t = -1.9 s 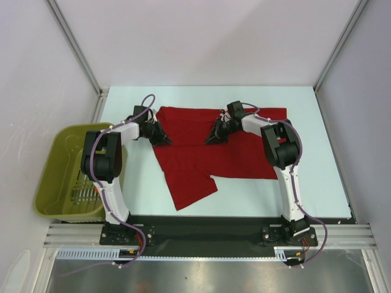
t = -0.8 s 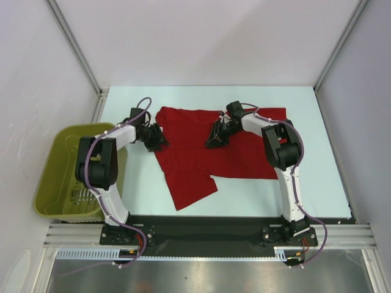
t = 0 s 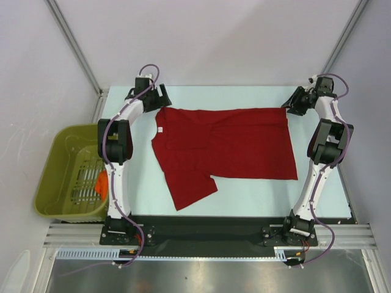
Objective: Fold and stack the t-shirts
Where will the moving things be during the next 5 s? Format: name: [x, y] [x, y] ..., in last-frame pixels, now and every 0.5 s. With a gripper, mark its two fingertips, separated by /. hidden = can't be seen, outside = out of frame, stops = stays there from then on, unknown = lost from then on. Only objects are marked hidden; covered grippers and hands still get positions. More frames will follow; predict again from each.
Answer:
robot's left gripper: [157, 108]/[171, 104] [159, 105]/[172, 100] [160, 113]/[171, 106] [164, 112]/[166, 111] [162, 106]/[162, 106] [152, 113]/[162, 105] [168, 132]/[177, 128] [163, 148]/[174, 143] [158, 184]/[167, 179] [161, 189]/[169, 186] [167, 182]/[171, 180]
robot's right gripper: [282, 107]/[287, 111] [278, 109]/[284, 113] [280, 109]/[289, 114] [281, 109]/[284, 110] [284, 109]/[284, 109] [290, 106]/[297, 112] [292, 116]/[296, 120] [279, 131]/[285, 137] [281, 160]/[290, 167] [284, 160]/[293, 167] [287, 170]/[295, 178]

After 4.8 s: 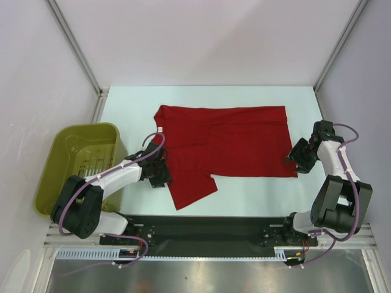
red t-shirt: [219, 148] [219, 148] [219, 148] [219, 147] [219, 144] [219, 135] [220, 132] [221, 129] stops
robot's left gripper: [164, 185]/[171, 182] [168, 181]/[168, 181] [169, 176]/[169, 176] [169, 175]/[169, 175] [169, 171]/[169, 171] [172, 138]/[172, 138] [170, 125]/[170, 125] [169, 120]/[169, 120] [168, 118]/[168, 118] [155, 121]/[167, 114] [155, 151]/[164, 145]
robot's right gripper: [285, 163]/[294, 171] [293, 171]/[300, 179] [292, 174]/[296, 180] [292, 175]/[294, 178] [294, 170]/[294, 170] [294, 142]/[294, 142] [289, 130]/[289, 130] [287, 129]/[287, 129] [287, 128]/[287, 128] [292, 123]/[299, 128] [286, 143]/[292, 152]

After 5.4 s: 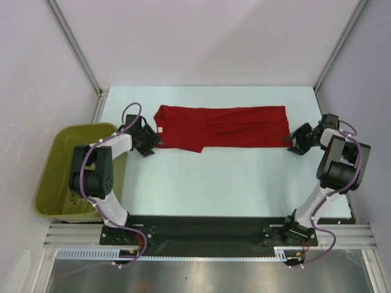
red t-shirt: [221, 128] [221, 130] [221, 133] [224, 135] stops
robot's left gripper: [154, 152]/[162, 143] [158, 143]/[158, 143] [153, 149]/[153, 149] [146, 159]/[158, 151] [159, 146]/[171, 141] [166, 134]/[175, 130] [167, 134]/[175, 131] [166, 135]/[175, 132] [166, 141]/[175, 137] [170, 140]/[176, 137] [170, 134]/[178, 130]
robot's right gripper: [283, 140]/[288, 149] [286, 146]/[286, 146] [290, 150]/[290, 150] [290, 148]/[300, 156] [222, 138]/[230, 143] [208, 144]/[211, 148] [207, 144]/[208, 145] [209, 137]/[209, 137] [206, 136]/[209, 140] [208, 137]/[208, 137] [211, 139]/[212, 140]

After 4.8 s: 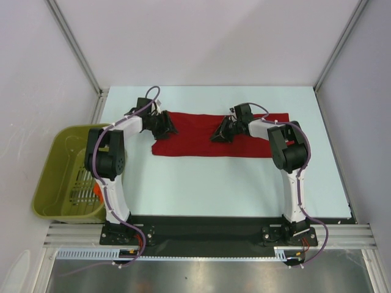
robot's left gripper: [169, 137]/[178, 133] [171, 134]/[178, 130] [174, 130]/[176, 130] [173, 130]/[173, 130] [173, 129]/[173, 129] [173, 129]/[173, 129] [169, 130]/[173, 128] [167, 129]/[182, 125] [155, 159]/[169, 149] [156, 162]/[166, 151] [157, 156]/[163, 148]
robot's right gripper: [211, 139]/[211, 140] [211, 139]/[212, 140] [212, 139]/[213, 140] [213, 138]/[213, 138] [212, 133]/[213, 135] [213, 138]/[213, 138] [215, 136]/[216, 139] [264, 126]/[272, 133] [284, 156]/[291, 167] [284, 152]/[293, 168] [286, 149]/[291, 159]

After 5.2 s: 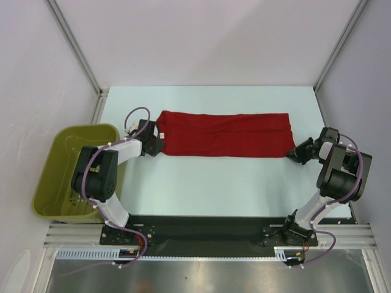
red t-shirt: [224, 135] [223, 136] [217, 143] [209, 152] [207, 155] [207, 155] [207, 155] [206, 154] stops
robot's left gripper: [159, 150]/[162, 147] [163, 131]/[163, 131] [167, 103]/[167, 103] [160, 105]/[170, 100] [169, 111]/[179, 108] [195, 125]/[200, 124] [199, 118]/[202, 116] [196, 118]/[202, 115] [185, 147]/[192, 146] [185, 201]/[193, 198] [189, 204]/[189, 204]
robot's right gripper: [286, 154]/[287, 155] [271, 165]/[271, 165] [228, 197]/[228, 197] [193, 195]/[206, 194] [226, 181]/[244, 184] [240, 179]/[255, 185] [234, 193]/[245, 197] [229, 195]/[242, 200] [242, 195]/[255, 199] [235, 178]/[247, 181] [236, 183]/[248, 185]

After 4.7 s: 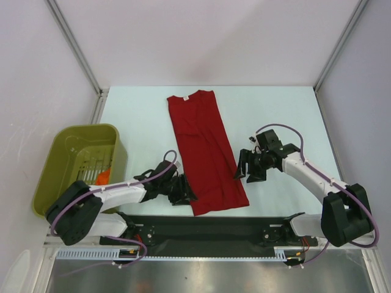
robot's left gripper: [190, 202]/[197, 199] [183, 202]/[183, 202] [170, 206]/[178, 204] [211, 191]/[218, 191] [212, 196]/[218, 196] [215, 197]/[215, 197] [211, 198]/[211, 198] [208, 203]/[208, 203] [203, 199]/[209, 199] [172, 210]/[180, 208] [175, 214]/[183, 211]
robot's right gripper: [235, 178]/[247, 181] [235, 185]/[247, 188] [230, 186]/[242, 188] [235, 182]/[247, 185] [236, 181]/[248, 185] [237, 182]/[247, 185] [235, 185]/[245, 188] [232, 188]/[241, 190] [231, 189]/[248, 194] [229, 203]/[239, 207] [227, 207]/[235, 210]

